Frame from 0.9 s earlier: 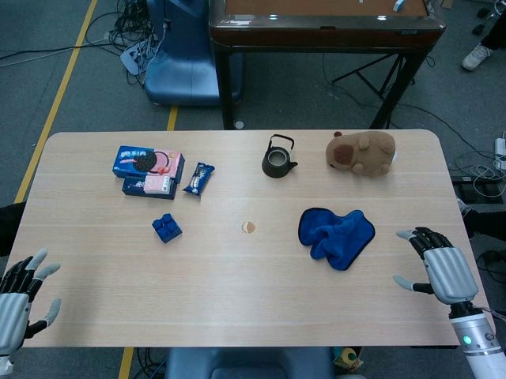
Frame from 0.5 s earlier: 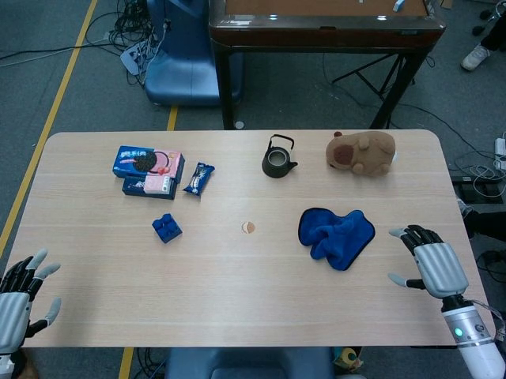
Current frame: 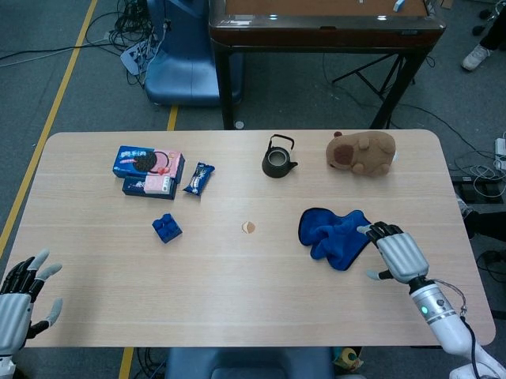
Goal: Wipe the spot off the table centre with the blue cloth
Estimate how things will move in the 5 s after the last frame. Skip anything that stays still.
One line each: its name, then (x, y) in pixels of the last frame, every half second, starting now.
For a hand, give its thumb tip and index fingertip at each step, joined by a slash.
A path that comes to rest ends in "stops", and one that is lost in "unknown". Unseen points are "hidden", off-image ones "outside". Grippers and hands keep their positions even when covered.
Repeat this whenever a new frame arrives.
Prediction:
blue cloth: (337, 236) (336, 236) (326, 234) (300, 225) (253, 220) (239, 230) (248, 225) (257, 220) (234, 242) (240, 244) (275, 218)
left robot hand: (59, 300)/(60, 266) (52, 302)/(51, 267) (47, 302)/(46, 268) (44, 303)/(42, 268) (40, 304)/(38, 269) (34, 305)/(31, 271) stops
right robot hand: (368, 273)/(358, 229) (347, 261)/(338, 219) (327, 243)/(322, 217) (297, 224)/(294, 207) (253, 218)/(250, 200) (239, 227)/(235, 212) (251, 223)/(247, 209) (260, 221)/(256, 206) (236, 242)/(232, 227) (244, 242)/(238, 228) (280, 216)/(277, 201)

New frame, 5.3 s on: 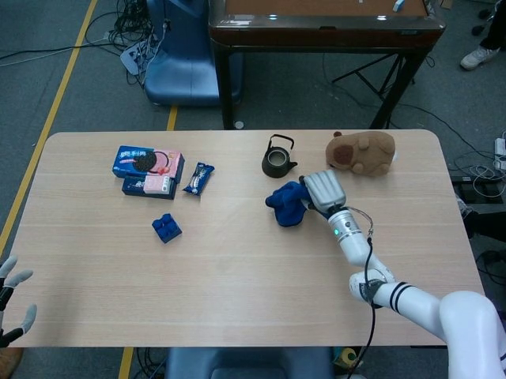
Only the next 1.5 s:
blue cloth: (296, 203) (321, 210) (323, 220) (323, 220)
right robot hand: (302, 201)/(300, 184) (329, 209)/(327, 187) (339, 224)/(334, 177) (373, 242)/(372, 192)

